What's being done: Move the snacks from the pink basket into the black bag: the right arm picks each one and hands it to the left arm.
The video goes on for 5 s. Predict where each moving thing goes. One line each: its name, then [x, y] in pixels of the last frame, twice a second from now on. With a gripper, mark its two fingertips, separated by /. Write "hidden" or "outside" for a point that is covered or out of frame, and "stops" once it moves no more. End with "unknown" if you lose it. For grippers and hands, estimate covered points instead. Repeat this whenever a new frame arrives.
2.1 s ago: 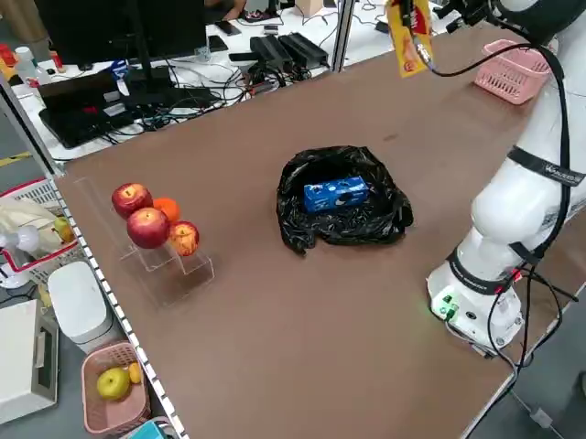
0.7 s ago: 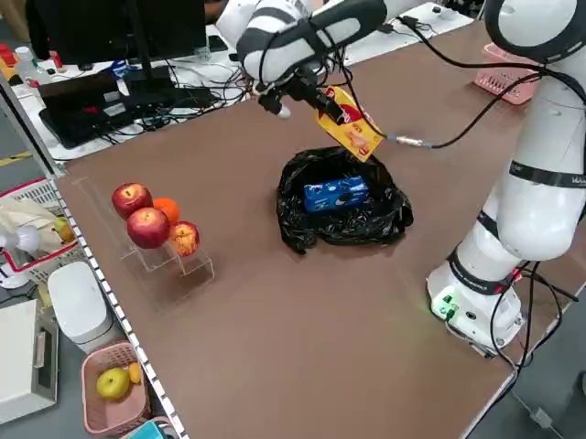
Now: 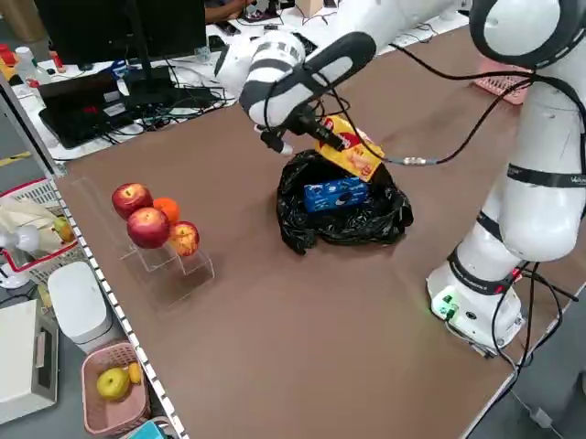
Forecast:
yellow snack packet: [349, 148] [344, 162] [342, 186] [340, 210] [339, 224] stops
left gripper: [342, 148]/[341, 139] [339, 161]/[336, 154] [325, 137]/[325, 124] [312, 112]/[313, 94] [304, 80]/[310, 57] [306, 46]/[318, 25] [309, 30]/[329, 14] outside outside outside [331, 16]/[353, 5]
right gripper: outside outside outside outside outside [509, 48]/[501, 33] [516, 62]/[509, 48] [516, 63]/[509, 48] [516, 64]/[508, 48] [519, 64]/[511, 49] [522, 63]/[514, 50]

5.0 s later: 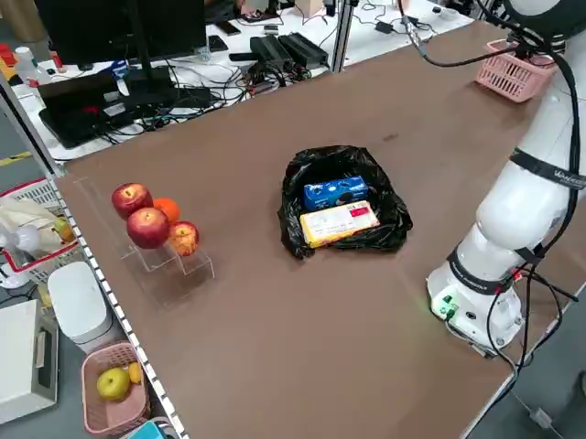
teal snack packet: hidden hidden hidden hidden hidden hidden hidden hidden [519, 45] [507, 40] [495, 35]
left gripper: [331, 16]/[353, 5] [330, 19]/[353, 8] [329, 22]/[352, 11] [326, 23]/[349, 12] [324, 24]/[346, 13] [321, 26]/[343, 15] [320, 27]/[342, 16] [319, 28]/[341, 17] [319, 31]/[339, 18] [320, 37]/[336, 18] [324, 40]/[336, 17]
right gripper: [522, 63]/[514, 50] [522, 64]/[514, 51] [523, 64]/[515, 52] [521, 63]/[514, 53] [519, 63]/[514, 55] [517, 62]/[514, 56] [518, 57]/[514, 51] [518, 52]/[515, 46] [514, 47]/[511, 41] [503, 43]/[500, 37] [491, 38]/[488, 32]

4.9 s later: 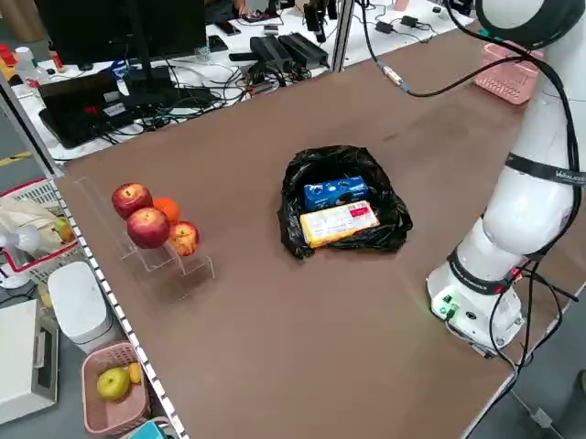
teal snack packet: [498, 37] [481, 30] [462, 32] [444, 36] [445, 32] [446, 30] [447, 31] [446, 32] [443, 36] [440, 39] [409, 56]
left gripper: [321, 41]/[333, 18] [334, 34]/[345, 11] [359, 31]/[369, 9] [385, 29]/[396, 7] [398, 29]/[411, 8] [409, 29]/[424, 9] [419, 29]/[433, 10] [425, 28]/[438, 13] [426, 28]/[435, 18] [426, 28]/[432, 24] [399, 44]/[404, 41]
right gripper: [494, 39]/[492, 34] [476, 32]/[473, 27] [457, 34]/[455, 28] [438, 38]/[436, 32] [439, 35]/[437, 29] [440, 33]/[438, 27] [440, 34]/[438, 28] [441, 35]/[439, 28] [442, 35]/[439, 28] [444, 36]/[439, 28] [445, 32]/[439, 23]

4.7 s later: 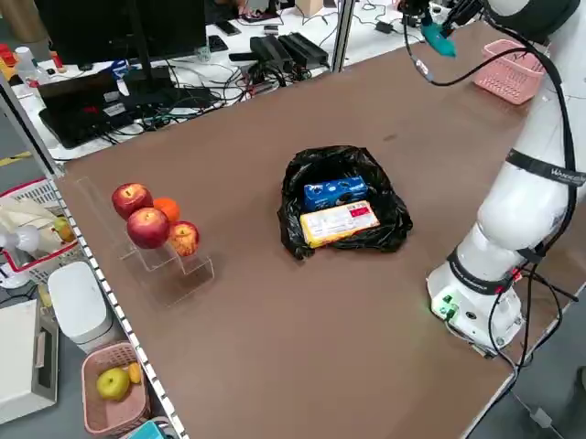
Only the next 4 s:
teal snack packet: [439, 40] [390, 67] [367, 112] [350, 154] [334, 167] [319, 180] [312, 186] stops
left gripper: [427, 28]/[431, 26] [380, 54]/[385, 52] [355, 99]/[361, 96] [337, 135]/[342, 131] [321, 112]/[329, 106] [305, 89]/[315, 81] outside outside outside

